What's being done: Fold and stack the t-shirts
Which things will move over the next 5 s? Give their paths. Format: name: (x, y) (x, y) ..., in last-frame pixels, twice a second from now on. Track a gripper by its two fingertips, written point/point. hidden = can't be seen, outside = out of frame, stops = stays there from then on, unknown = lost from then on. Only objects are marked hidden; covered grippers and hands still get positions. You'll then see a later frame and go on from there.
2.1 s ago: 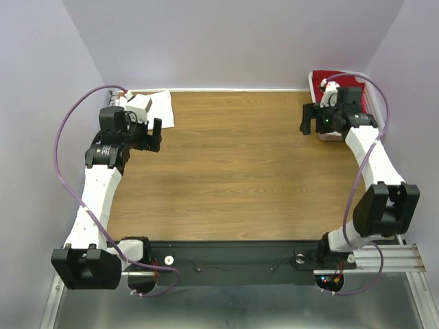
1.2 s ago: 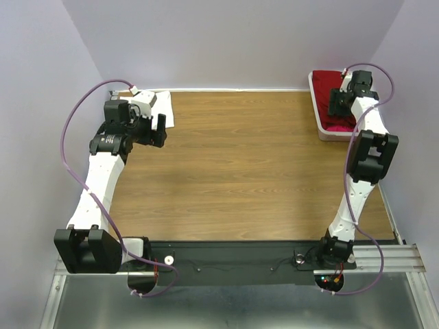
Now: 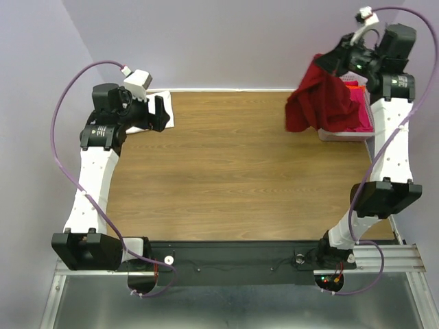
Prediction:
dark red t-shirt: (322, 101) (274, 135) (273, 142) (273, 142) (273, 142) (272, 140) (264, 136) (218, 119) (216, 148) (221, 162) (221, 162)
robot's left gripper: (147, 110)/(169, 116) (150, 102)/(172, 111) (177, 139)/(191, 149) (203, 161)/(211, 164) (215, 165)/(221, 166) (222, 159)/(223, 159) (209, 125)/(209, 125) (209, 62)/(209, 62) (208, 121)/(216, 126) (197, 152)/(207, 159) (214, 165)/(221, 169)
robot's right gripper: (315, 58)/(315, 58) (247, 96)/(254, 93) (258, 144)/(268, 143) (237, 172)/(243, 171) (233, 175)/(239, 173) (229, 170)/(237, 169) (220, 137)/(220, 137) (220, 63)/(220, 63) (232, 132)/(244, 121) (250, 167)/(262, 159) (241, 166)/(250, 163)

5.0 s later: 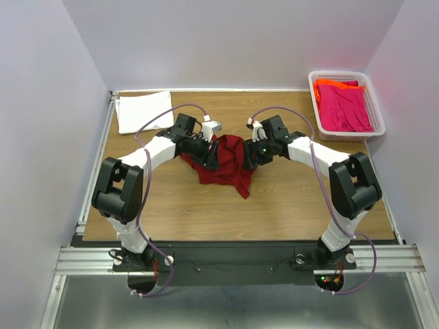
dark red t-shirt: (221, 162) (221, 161) (227, 150) (231, 116) (237, 72) (237, 45) (230, 127) (237, 172) (238, 178) (238, 178) (237, 185)
robot's left gripper: (213, 164)/(220, 168) (221, 159)/(221, 159) (199, 129)/(199, 129) (155, 93)/(155, 93) (154, 29)/(154, 29) (133, 1)/(133, 1) (166, 150)/(166, 150) (157, 183)/(162, 201) (176, 179)/(179, 187) (175, 182)/(175, 183) (169, 123)/(173, 127)
robot's right gripper: (242, 167)/(251, 164) (242, 157)/(242, 157) (267, 125)/(267, 125) (311, 85)/(311, 85) (322, 24)/(322, 24) outside (315, 137)/(315, 137) (298, 207)/(302, 184) (275, 149)/(278, 145) (271, 155)/(273, 154) (258, 197)/(259, 194)

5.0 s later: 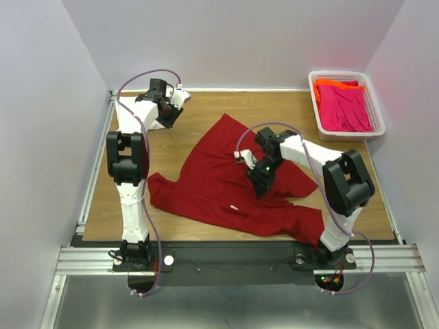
dark red t-shirt: (237, 185) (237, 185) (233, 180) (233, 182) (233, 182) (233, 181) (234, 179) (235, 178) (235, 178) (236, 176) (237, 175)
robot's left gripper: (169, 123)/(173, 127) (170, 179)/(176, 190) (155, 173)/(157, 176) (168, 114)/(175, 122) (190, 148)/(200, 156) (183, 155)/(183, 156) (138, 158)/(145, 160) (150, 142)/(162, 146) (156, 151)/(160, 153) (141, 148)/(149, 151) (193, 164)/(199, 176)
robot's right gripper: (258, 197)/(259, 194) (262, 164)/(265, 161) (269, 166)/(272, 163) (278, 185)/(280, 183) (269, 162)/(272, 160) (271, 162)/(275, 160) (284, 161)/(288, 158) (289, 157)/(294, 154) (288, 155)/(293, 151) (284, 144)/(291, 140) (287, 152)/(295, 147)

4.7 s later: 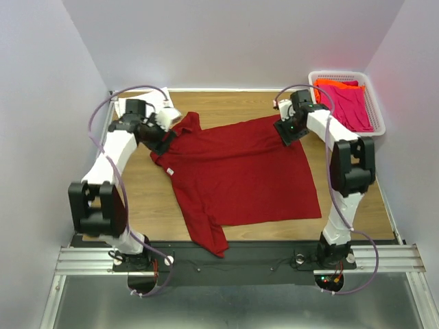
robot's left gripper: (159, 140)/(169, 151) (193, 174)/(199, 186) (163, 184)/(163, 184) (139, 205)/(142, 210) (158, 166)/(164, 174) (160, 193)/(163, 196) (139, 194)/(142, 196) (140, 137)/(148, 141) (182, 125)/(191, 132) (189, 129)/(196, 135) (195, 122)/(199, 125)
robot's right gripper: (284, 145)/(294, 139) (286, 171)/(292, 167) (289, 174)/(295, 171) (294, 181)/(300, 176) (291, 172)/(297, 168) (289, 176)/(294, 172) (292, 178)/(298, 174) (284, 150)/(290, 146) (280, 144)/(286, 142) (290, 150)/(296, 147) (291, 150)/(296, 147)

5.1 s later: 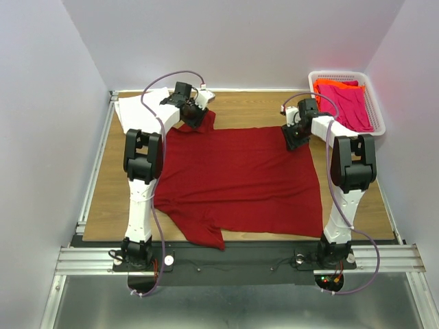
dark red t-shirt: (233, 181) (233, 181) (233, 181) (234, 181) (237, 180) (237, 180) (237, 180) (237, 178) (237, 176) (237, 174) (237, 172)
robot's left gripper: (195, 122)/(200, 126) (196, 126)/(202, 131) (197, 127)/(197, 127) (190, 117)/(190, 117) (185, 105)/(194, 111) (194, 119)/(202, 126) (195, 124)/(195, 124) (175, 93)/(182, 97) (150, 112)/(159, 114) (131, 120)/(139, 121) (124, 115)/(136, 117)
robot's right gripper: (291, 150)/(296, 147) (291, 150)/(296, 147) (291, 150)/(296, 147) (291, 150)/(296, 147) (295, 149)/(300, 147) (295, 149)/(300, 147) (295, 149)/(300, 147) (295, 149)/(300, 147) (295, 149)/(300, 147) (296, 145)/(301, 143) (295, 140)/(300, 138)

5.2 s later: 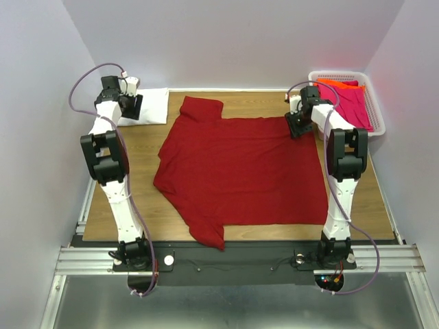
dark red t-shirt: (238, 171) (238, 171) (239, 164) (237, 151) stops
robot's left gripper: (127, 113)/(140, 116) (174, 134)/(184, 141) (176, 136)/(185, 141) (174, 121)/(184, 128) (198, 179)/(200, 190) (225, 197)/(224, 209) (226, 209)/(225, 216) (212, 215)/(212, 215) (185, 224)/(185, 224) (179, 209)/(178, 220) (177, 161)/(180, 168)
robot's right gripper: (294, 137)/(300, 135) (294, 146)/(302, 143) (292, 141)/(299, 138) (287, 134)/(297, 132) (294, 166)/(300, 164) (296, 177)/(301, 175) (298, 177)/(303, 175) (299, 177)/(304, 175) (300, 176)/(305, 174) (300, 177)/(309, 173) (289, 170)/(293, 168)

